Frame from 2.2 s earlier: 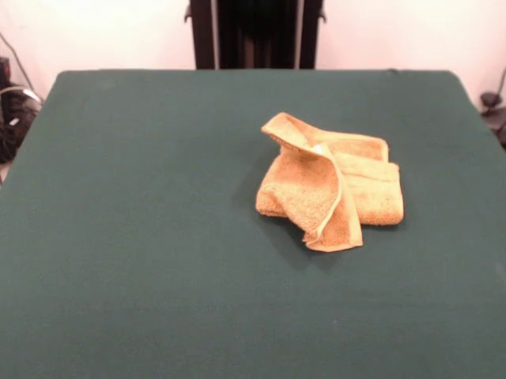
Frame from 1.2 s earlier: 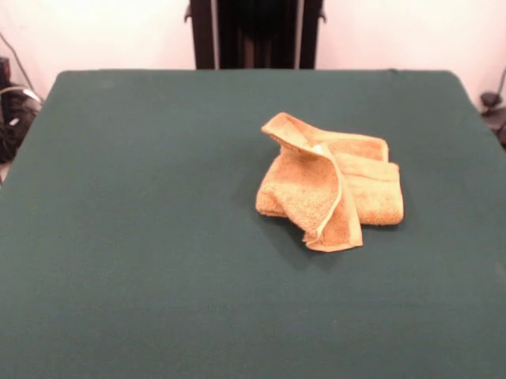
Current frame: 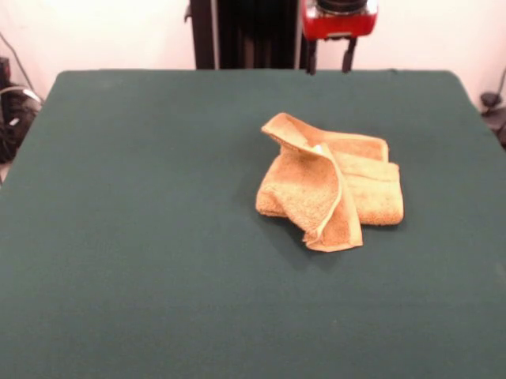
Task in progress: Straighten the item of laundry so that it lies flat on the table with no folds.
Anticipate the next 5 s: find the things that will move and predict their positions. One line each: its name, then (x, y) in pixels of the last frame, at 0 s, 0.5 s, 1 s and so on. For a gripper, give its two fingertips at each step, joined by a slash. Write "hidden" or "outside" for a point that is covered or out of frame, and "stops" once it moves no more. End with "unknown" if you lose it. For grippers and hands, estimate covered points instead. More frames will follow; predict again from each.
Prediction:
gripper: (344, 73)/(318, 75) (341, 81)/(317, 83) (341, 85)/(316, 87) (340, 86)/(316, 87) (340, 86)/(316, 87) (340, 86)/(316, 87) (342, 86)/(317, 88) (343, 104)/(318, 106) (347, 130)/(321, 132) (347, 140)/(321, 142) (346, 140)/(320, 142)

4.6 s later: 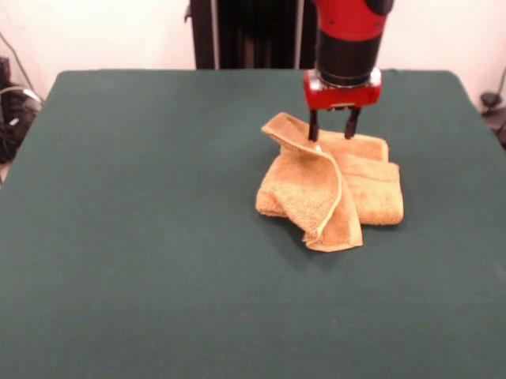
orange towel: (327, 182) (327, 182) (325, 182) (324, 181) (323, 181) (322, 180) (316, 177) (306, 171) (305, 171) (298, 169) (278, 166)
gripper: (347, 140)/(321, 142) (344, 141)/(318, 142) (330, 143)/(303, 144) (326, 143)/(300, 144) (326, 143)/(300, 144) (326, 143)/(300, 144) (313, 147)/(286, 148) (291, 153)/(266, 154) (291, 153)/(265, 154) (288, 153)/(262, 155) (267, 156)/(241, 158)

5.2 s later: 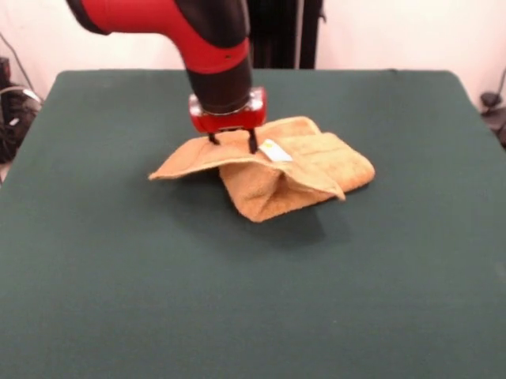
orange towel: (270, 165) (241, 168) (233, 170) (215, 171) (215, 172) (215, 173) (216, 178) stops
gripper: (252, 158)/(226, 161) (234, 161)/(208, 163) (230, 162)/(204, 164) (213, 167)/(187, 168) (212, 166)/(186, 168) (217, 163)/(190, 166) (259, 152)/(230, 155) (312, 144)/(284, 148) (309, 143)/(279, 146) (294, 142)/(264, 144) (293, 143)/(263, 144)

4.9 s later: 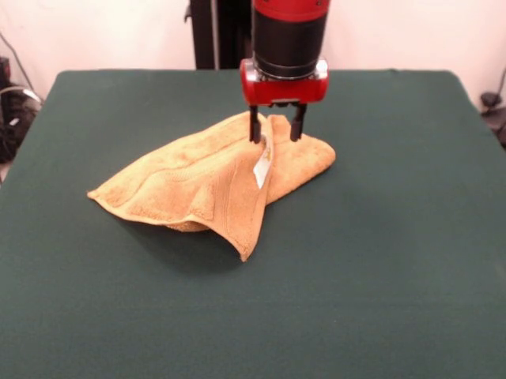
gripper: (293, 143)/(263, 144) (291, 143)/(262, 144) (291, 147)/(262, 149) (292, 153)/(265, 155) (292, 156)/(266, 158) stops

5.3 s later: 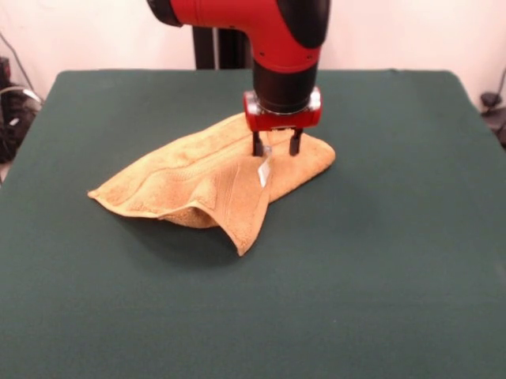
gripper: (292, 157)/(266, 159) (278, 159)/(278, 159) (278, 159)/(278, 159) (278, 161)/(278, 161) (296, 163)/(270, 164) (296, 163)/(270, 165) (296, 164)/(270, 165) (296, 164)/(270, 165) (296, 164)/(270, 165) (296, 164)/(270, 165) (282, 165)/(280, 166)

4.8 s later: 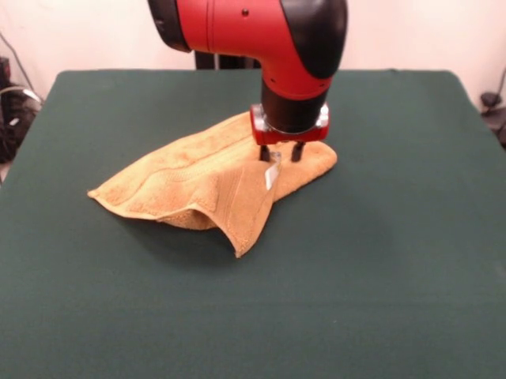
orange towel: (217, 177) (217, 177) (217, 177) (217, 177) (217, 177) (217, 178) (217, 179) (217, 185) (217, 186) (214, 194) (213, 198)
gripper: (295, 164)/(270, 165) (281, 166)/(281, 166) (281, 166)/(281, 166) (281, 166)/(281, 166) (281, 166)/(281, 166) (281, 165)/(281, 165) (282, 166)/(282, 166) (282, 175)/(282, 175) (281, 176)/(281, 176) (280, 181)/(280, 181) (277, 192)/(277, 192)

